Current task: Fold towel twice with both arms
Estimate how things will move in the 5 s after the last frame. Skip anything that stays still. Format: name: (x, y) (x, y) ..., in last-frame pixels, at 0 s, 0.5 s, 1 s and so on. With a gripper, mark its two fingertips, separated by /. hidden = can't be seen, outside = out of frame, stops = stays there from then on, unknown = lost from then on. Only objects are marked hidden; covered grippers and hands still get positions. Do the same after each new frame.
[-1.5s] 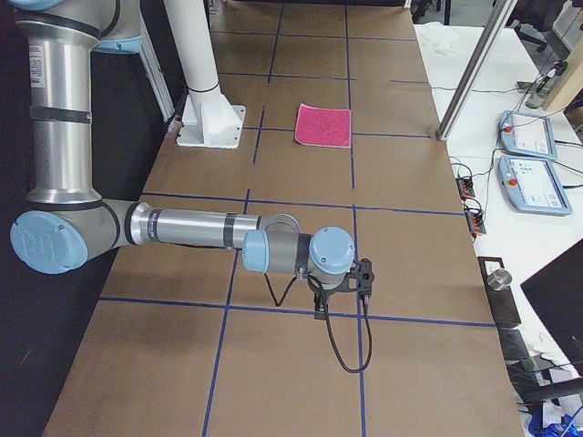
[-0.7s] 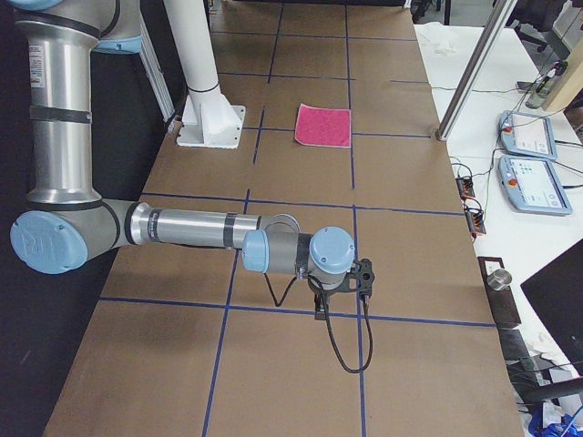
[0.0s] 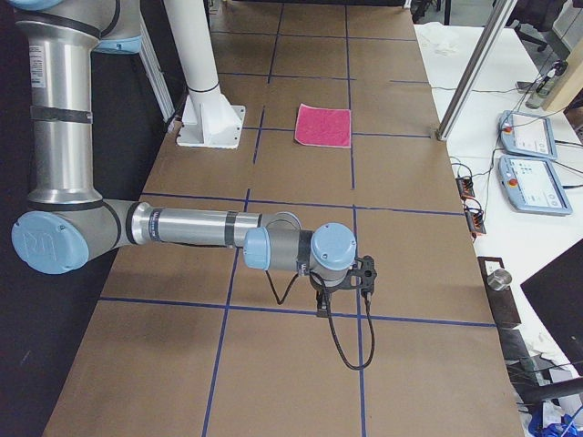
robot's left gripper: outside outside/(335, 1) (332, 24)/(335, 32) (312, 62)/(318, 71) (302, 88)/(307, 97) (303, 100)/(307, 107) (300, 104)/(303, 109) stops
robot's right gripper: (324, 274)/(322, 307) (334, 261)/(334, 293) (355, 221)/(355, 250) (351, 178)/(349, 203) (343, 149)/(339, 171) (335, 136)/(329, 156) (334, 134)/(327, 154) (331, 135)/(325, 154) (322, 135)/(316, 154) (312, 129)/(305, 146) (305, 132)/(299, 147)

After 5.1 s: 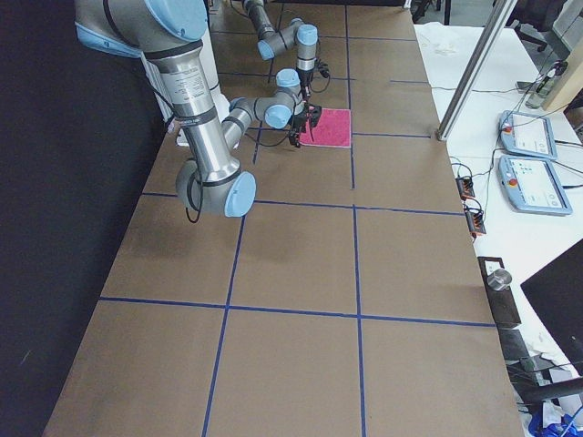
pink and grey towel: (323, 126) (323, 126) (323, 126) (323, 126) (323, 126) (325, 125) (328, 125) (331, 124) (335, 124) (339, 125) (342, 126)
robot's left gripper: (301, 107)/(301, 107) (301, 107)/(301, 107) (301, 106)/(301, 107) (301, 106)/(301, 107) (301, 106)/(301, 106) (302, 106)/(302, 106) (308, 103)/(308, 103) (319, 103)/(319, 103) (331, 104)/(331, 104) (339, 105)/(339, 105) (351, 106)/(353, 107)
robot's right gripper: (304, 132)/(298, 147) (299, 134)/(295, 145) (298, 137)/(294, 146) (298, 141)/(296, 146) (297, 142)/(297, 143) (299, 138)/(299, 138) (309, 135)/(309, 135) (318, 135)/(318, 135) (333, 135)/(333, 135) (348, 137)/(348, 137) (359, 141)/(358, 143)

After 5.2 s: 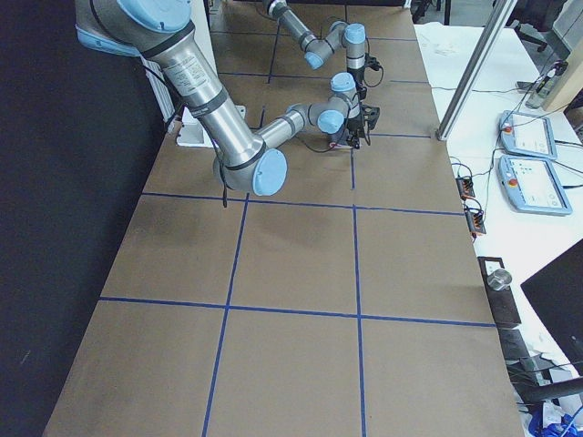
robot's left gripper: (352, 102)/(357, 107) (346, 94)/(356, 101) (332, 95)/(342, 101) (320, 109)/(327, 113) (324, 107)/(330, 112) (326, 108)/(332, 112) (326, 111)/(330, 113) (329, 112)/(329, 112) (335, 111)/(335, 111) (343, 129)/(343, 129) (337, 141)/(337, 141)
robot's right gripper: (361, 138)/(357, 148) (362, 130)/(355, 146) (359, 127)/(352, 145) (364, 130)/(357, 148) (366, 131)/(358, 150) (365, 133)/(356, 152) (365, 134)/(356, 153) (364, 135)/(356, 154) (357, 145)/(349, 165) (340, 165)/(333, 187) (336, 172)/(329, 194)

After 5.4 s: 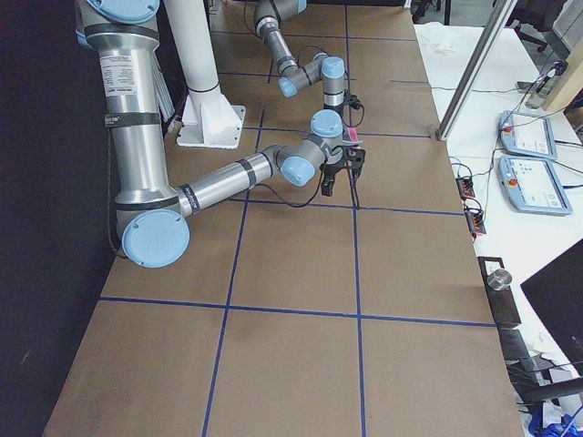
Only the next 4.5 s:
robot's left gripper: (332, 145)/(333, 146) (333, 137)/(341, 144) (340, 107)/(351, 114) (334, 61)/(339, 69) (334, 21)/(336, 29) outside outside stops
robot's right gripper: (336, 172)/(329, 194) (336, 171)/(330, 193) (336, 179)/(332, 202) (334, 206)/(336, 231) (324, 236)/(329, 265) (306, 260)/(309, 292) (306, 273)/(309, 306) (306, 276)/(307, 309) stops

